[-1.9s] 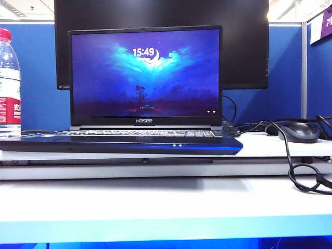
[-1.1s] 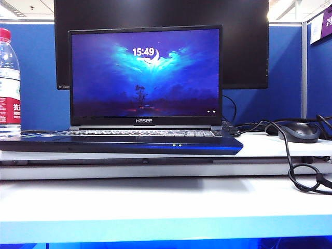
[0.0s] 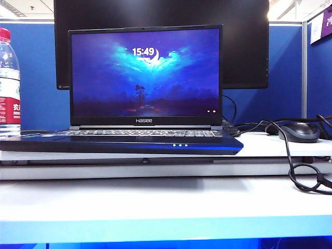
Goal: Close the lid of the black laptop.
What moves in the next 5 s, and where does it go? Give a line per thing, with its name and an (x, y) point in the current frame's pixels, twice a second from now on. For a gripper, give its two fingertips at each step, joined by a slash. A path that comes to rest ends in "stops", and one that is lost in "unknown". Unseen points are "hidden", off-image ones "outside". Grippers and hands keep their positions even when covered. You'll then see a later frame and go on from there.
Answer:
black laptop: (140, 92) (140, 92) (140, 92) (140, 92) (140, 92) (140, 92) (140, 92) (139, 90) (137, 88) (135, 87) (133, 90)
robot's left gripper: outside (89, 8)/(90, 7) (92, 89)/(93, 88) (83, 138)/(84, 138) (89, 150)/(90, 149) (96, 157)/(97, 157) (99, 162)/(100, 162) (98, 163)/(99, 162) (99, 162)/(100, 162) (100, 162)/(101, 162) (122, 152)/(123, 152)
robot's right gripper: outside outside outside outside/(261, 0) (254, 36)/(255, 36) (239, 49)/(240, 49) (219, 45)/(219, 45) (206, 38)/(206, 39) (204, 27)/(204, 28) (181, 46)/(181, 47) (175, 62)/(176, 63)

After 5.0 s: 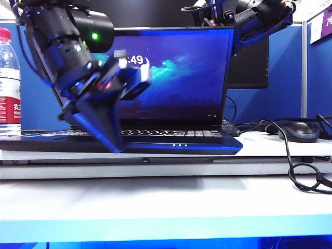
black laptop: (133, 90) (133, 91) (131, 97) (127, 115) (124, 138) (123, 141) stops
robot's left gripper: (122, 152)/(123, 152) (135, 90)/(135, 90) outside (89, 42)/(89, 42) (102, 107)/(102, 107) (101, 106)/(101, 106) outside stops
robot's right gripper: (175, 62)/(176, 63) (176, 65)/(177, 66) (168, 70)/(169, 71) (168, 91)/(168, 92) (182, 107)/(182, 107) (184, 93)/(184, 94) outside outside outside outside outside

